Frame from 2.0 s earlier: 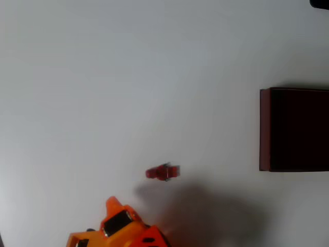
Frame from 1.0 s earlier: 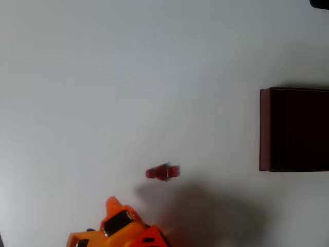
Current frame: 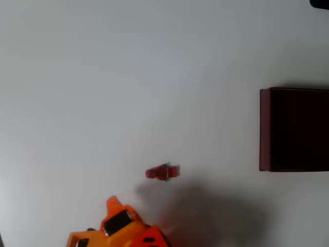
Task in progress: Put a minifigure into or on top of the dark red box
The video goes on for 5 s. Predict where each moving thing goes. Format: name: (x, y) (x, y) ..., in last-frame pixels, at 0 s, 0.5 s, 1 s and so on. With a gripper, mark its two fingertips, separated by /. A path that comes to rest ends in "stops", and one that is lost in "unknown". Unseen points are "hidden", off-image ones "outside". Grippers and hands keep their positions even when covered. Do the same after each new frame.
gripper: (114, 199)/(114, 199) (113, 198)/(105, 182) (93, 202)/(87, 180) (123, 199)/(123, 166) (142, 182)/(148, 146) (157, 201)/(174, 171) (164, 182)/(175, 152) (172, 180)/(183, 153) (169, 188)/(181, 160) (164, 188)/(174, 161) (156, 193)/(166, 165)

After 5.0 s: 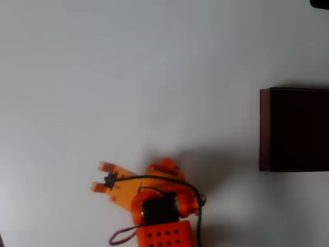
gripper: (156, 193)/(166, 165) (143, 194)/(151, 166) (140, 193)/(145, 166) (144, 188)/(145, 162) (147, 182)/(148, 157) (151, 183)/(152, 169) (152, 183)/(152, 176) (140, 177)/(141, 171) (143, 166)/(145, 160) (203, 131)/(208, 125) (268, 110)/(273, 106)

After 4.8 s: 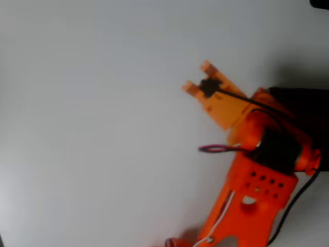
gripper: (247, 117)/(252, 112) (296, 113)/(300, 109) (300, 123)/(317, 109) (268, 124)/(286, 105) (186, 148)/(201, 124) (127, 157)/(129, 151) (119, 168)/(119, 168) (126, 174)/(126, 173) (127, 167)/(127, 167) (130, 186)/(130, 186) (129, 192)/(126, 188)

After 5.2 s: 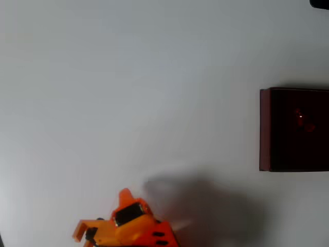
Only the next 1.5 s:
gripper: (127, 193)/(127, 192) (121, 195)/(116, 189) (115, 197)/(102, 170) (116, 197)/(113, 192)

